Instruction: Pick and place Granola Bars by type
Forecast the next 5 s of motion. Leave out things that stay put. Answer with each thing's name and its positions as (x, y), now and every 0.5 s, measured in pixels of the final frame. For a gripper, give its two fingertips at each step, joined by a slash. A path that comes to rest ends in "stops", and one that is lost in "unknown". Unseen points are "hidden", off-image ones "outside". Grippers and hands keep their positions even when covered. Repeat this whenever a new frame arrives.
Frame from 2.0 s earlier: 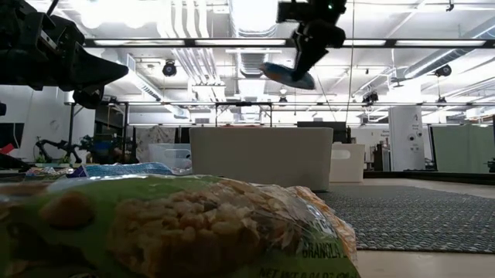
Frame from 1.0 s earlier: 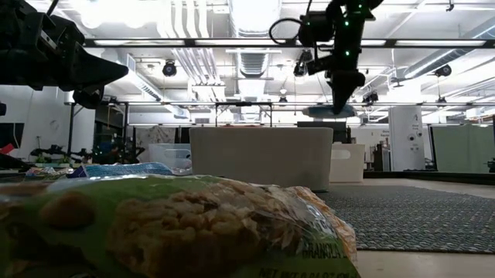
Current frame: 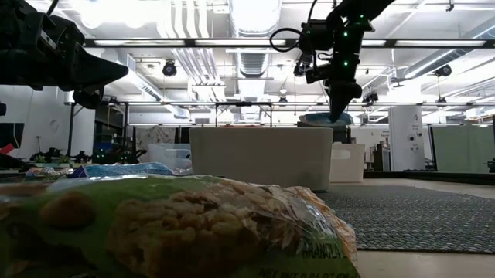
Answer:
blue wrapped granola bar: (326, 120) (326, 120) (325, 120) (328, 132) (330, 149) hidden hidden hidden hidden hidden hidden
robot's right gripper: (333, 121)/(332, 120) (333, 122)/(332, 121) (332, 122)/(331, 121) (333, 136)/(333, 135) (334, 140)/(334, 138) (334, 140)/(333, 136) (319, 103)/(319, 103) (313, 28)/(313, 28) outside (347, 35)/(347, 35) (363, 52)/(363, 52)

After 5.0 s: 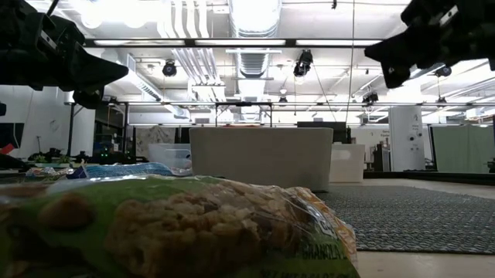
robot's left gripper: (126, 77)/(126, 77) (126, 77)/(126, 77) (126, 77)/(126, 77) (126, 77)/(126, 77) (126, 77)/(126, 77) (126, 77)/(126, 77) (126, 77)/(126, 77) (126, 77)/(126, 77) (126, 75)/(126, 75) (126, 71)/(126, 71) (131, 45)/(131, 45)
robot's right gripper: (363, 52)/(363, 52) (375, 71)/(375, 71) (381, 60)/(381, 60) (385, 55)/(385, 55) (385, 63)/(385, 63) stops

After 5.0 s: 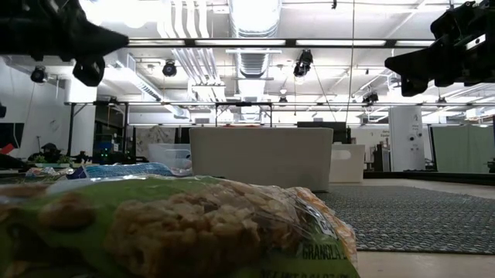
robot's left gripper: (131, 45)/(131, 45) (151, 22)/(151, 22) (187, 23)/(187, 23) (190, 22)/(190, 22) (175, 19)/(175, 19) (170, 30)/(172, 23) (165, 41)/(171, 23) (152, 66)/(159, 49) (154, 72)/(160, 49) (150, 86)/(156, 64) (120, 127)/(132, 113)

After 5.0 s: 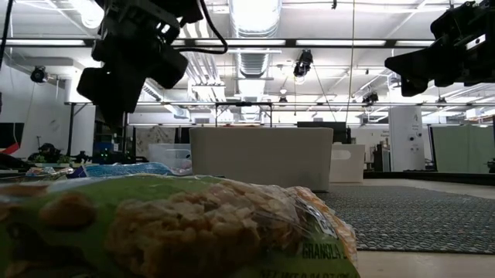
silver and green wrapped granola bar: (82, 177) (82, 177) (82, 177) (82, 177) (82, 177) (83, 178) (84, 179) (84, 179) (86, 179) (103, 156) (120, 133)
robot's left gripper: (120, 127)/(132, 113) (121, 141)/(131, 134) (113, 142)/(111, 136) (96, 159)/(88, 157) (95, 172)/(87, 171) (102, 182)/(94, 183) (110, 189)/(104, 191) (108, 191)/(103, 194) (104, 192)/(101, 194) (102, 184)/(99, 184) (119, 163)/(117, 162)

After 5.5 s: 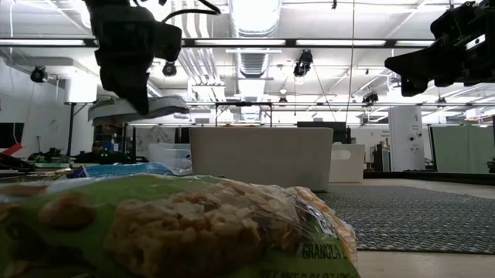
silver and green wrapped granola bar: (138, 110) (190, 75) (222, 53) (242, 43) (266, 43) (290, 42) (306, 53) (306, 67) (318, 92) (323, 100) hidden
robot's left gripper: (148, 114)/(149, 110) (206, 69)/(209, 63) (235, 40)/(237, 35) (244, 34)/(247, 30) (271, 27)/(274, 23) (297, 27)/(300, 24) (308, 47)/(311, 45) (307, 62)/(311, 60) (320, 85)/(323, 84) (324, 93)/(328, 92) (324, 97)/(327, 96)

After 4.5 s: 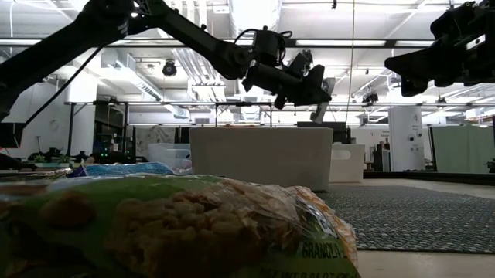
robot's left gripper: (324, 93)/(328, 92) (324, 97)/(327, 96) (319, 102)/(327, 99) (319, 103)/(327, 100) (324, 104)/(325, 104) (315, 85)/(315, 85) (300, 64)/(300, 64) (284, 42)/(284, 42) (281, 22)/(281, 22) (231, 30)/(231, 30) (172, 33)/(172, 33)

